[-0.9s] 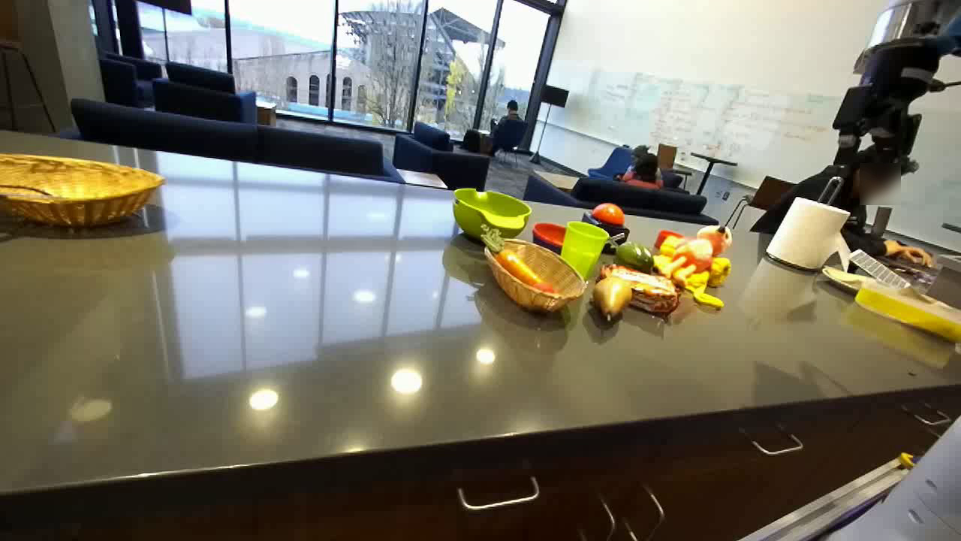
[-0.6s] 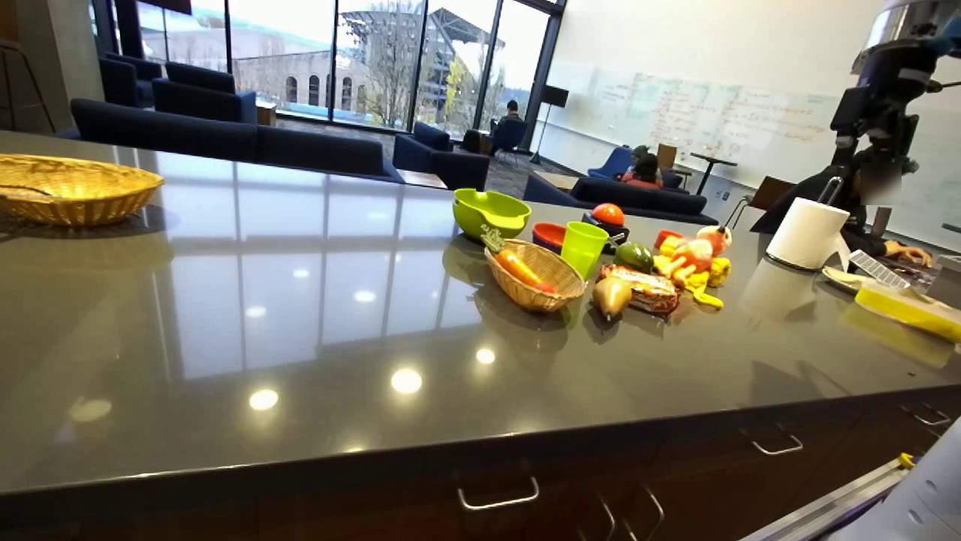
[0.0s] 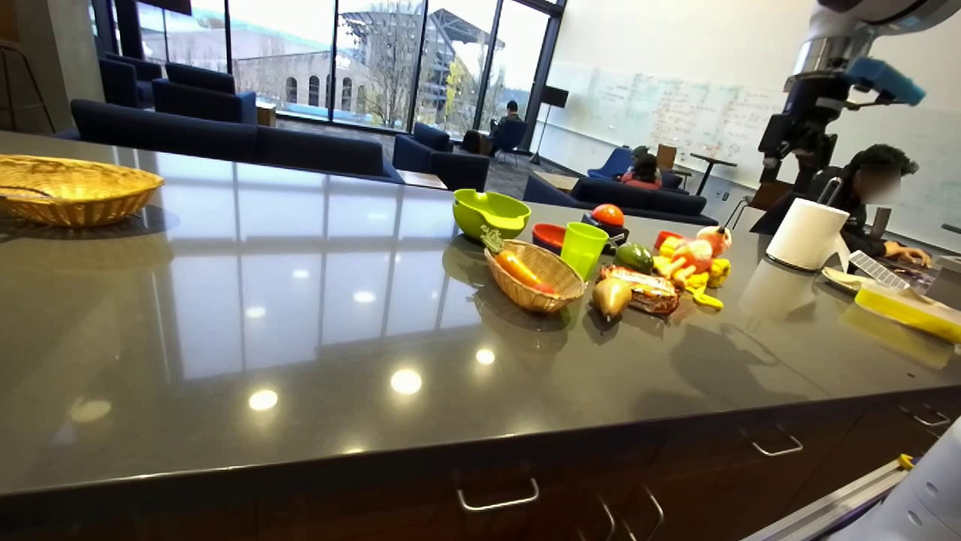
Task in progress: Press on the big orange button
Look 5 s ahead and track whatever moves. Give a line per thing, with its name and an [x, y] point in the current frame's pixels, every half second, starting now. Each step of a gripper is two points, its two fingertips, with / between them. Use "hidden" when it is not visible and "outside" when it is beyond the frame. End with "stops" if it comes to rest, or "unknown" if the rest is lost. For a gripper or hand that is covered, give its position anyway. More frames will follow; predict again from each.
black robot gripper: [766, 182]/[803, 189] [695, 189]/[724, 196] [638, 185]/[665, 191] [629, 187]/[649, 192] [620, 189]/[632, 192] [613, 196]/[618, 198] [609, 203]/[613, 204] [602, 183]/[607, 184] [604, 175]/[609, 177] [607, 192]/[612, 194] [610, 204]/[614, 205]

